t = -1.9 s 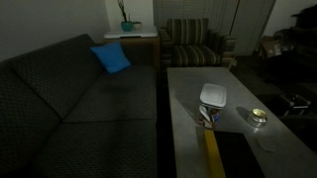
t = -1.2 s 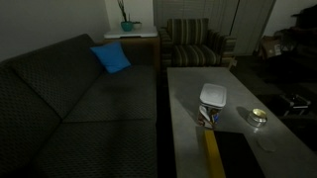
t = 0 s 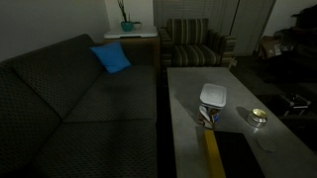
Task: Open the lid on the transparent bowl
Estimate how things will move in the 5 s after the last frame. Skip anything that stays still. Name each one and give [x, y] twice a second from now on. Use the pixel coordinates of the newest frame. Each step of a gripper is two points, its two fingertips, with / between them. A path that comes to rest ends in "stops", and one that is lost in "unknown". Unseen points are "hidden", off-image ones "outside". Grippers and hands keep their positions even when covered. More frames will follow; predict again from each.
gripper: outside outside outside outside outside outside outside [299, 8]/[277, 6] [260, 36]/[240, 36] [255, 31]/[237, 32] [245, 52]/[229, 56]

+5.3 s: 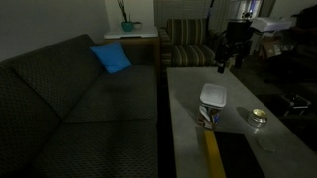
gripper: [236, 68]/[221, 73] [229, 80]/[217, 84] [222, 90]/[217, 92] [215, 90]/[215, 90] [213, 91]/[213, 91] [214, 93]/[214, 93] [214, 94]/[214, 94] [214, 94]/[214, 94] [214, 93]/[214, 93] [217, 88]/[210, 89] [222, 87]/[207, 90]

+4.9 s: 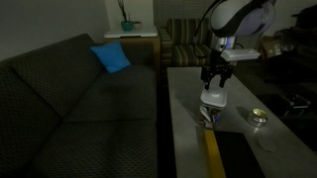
white square lid: [214, 96] [214, 96] [214, 96] [213, 96] [213, 96] [213, 95] [214, 93] [214, 82] [227, 81] [252, 96] [261, 112]
gripper: [221, 87]/[208, 89] [223, 89]/[208, 92] [223, 93]/[209, 96] [223, 92]/[209, 94] [222, 92]/[209, 94] [219, 92]/[210, 94] [218, 91]/[210, 92] [218, 79]/[210, 81] [231, 77]/[223, 79] [253, 90]/[246, 93] [260, 104]/[256, 108]

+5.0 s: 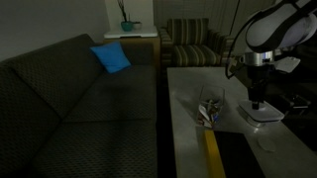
white square lid: [261, 112] [251, 108] [240, 105] [237, 109] [237, 109] [238, 109] [239, 111] [239, 114] [240, 114] [242, 114] [243, 113]
gripper: [260, 104]/[256, 108] [243, 104]/[238, 108] [240, 99]/[234, 102] [238, 104]/[233, 108] [236, 102]/[233, 107] [238, 103]/[235, 107] [238, 106]/[235, 111] [238, 109]/[234, 113] [239, 106]/[234, 110] [236, 106]/[232, 110] [243, 105]/[238, 110]

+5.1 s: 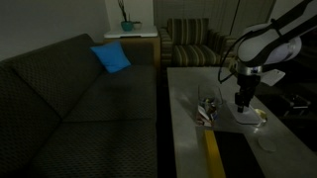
white square lid: [244, 113] [248, 120] [248, 121] [247, 121] [236, 112] [236, 115] [238, 119] [240, 124] stops
gripper: [245, 108]/[241, 112] [251, 117]/[246, 120] [251, 117]/[245, 120] [249, 116]/[244, 119] [238, 107]/[232, 109] [239, 110]/[233, 112] [241, 114]/[233, 115] [243, 119]/[236, 121] [244, 120]/[236, 122] [246, 119]/[234, 120] [249, 113]/[234, 113]

